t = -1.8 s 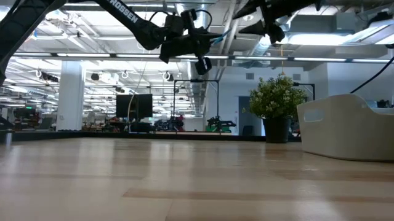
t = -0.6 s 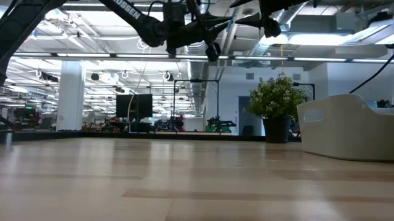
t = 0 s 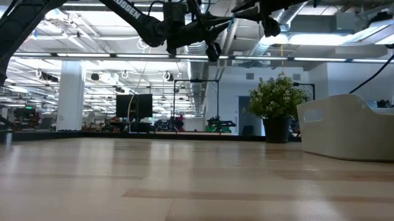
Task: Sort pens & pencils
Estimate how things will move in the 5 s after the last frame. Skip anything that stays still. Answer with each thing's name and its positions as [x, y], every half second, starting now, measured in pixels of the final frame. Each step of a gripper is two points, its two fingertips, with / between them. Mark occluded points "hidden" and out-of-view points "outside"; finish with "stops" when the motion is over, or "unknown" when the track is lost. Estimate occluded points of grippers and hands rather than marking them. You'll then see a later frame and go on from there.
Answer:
blue pen: [231, 21] [233, 22] [235, 27] [242, 34] [263, 36] hidden hidden hidden hidden hidden hidden
robot's left gripper: [232, 20]/[232, 19] [233, 21]/[233, 20] [233, 24]/[233, 22] [234, 20]/[231, 12] [218, 28]/[214, 18] [221, 26]/[217, 16] [236, 6]/outside [241, 12]/outside stops
robot's right gripper: [232, 11]/[234, 17] [232, 11]/[233, 14] [232, 11]/[233, 14] [232, 13]/[233, 15] [244, 28]/[245, 31] [307, 10]/[308, 14] outside outside outside outside outside

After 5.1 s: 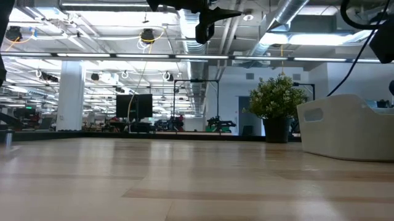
robot's left gripper: [240, 12]/outside [239, 13]/outside outside outside [126, 1]/outside [97, 30]/[102, 27] [101, 44]/[105, 41] [101, 54]/[106, 51] [102, 68]/[107, 66] [105, 68]/[109, 64] [106, 76]/[110, 73]
robot's right gripper: outside outside outside/[377, 41] outside [285, 4]/[289, 8] [292, 22]/[296, 29] [311, 20]/[314, 28] [309, 32]/[311, 40] [308, 34]/[309, 42] [307, 31]/[308, 40] [305, 36]/[306, 45]

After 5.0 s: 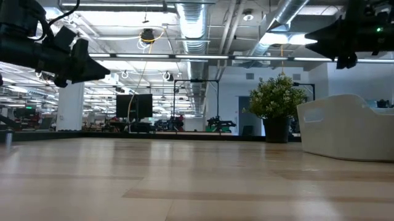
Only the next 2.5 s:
robot's right gripper: [305, 36]/[306, 45] [301, 48]/[302, 56] [299, 65]/[301, 72] stops

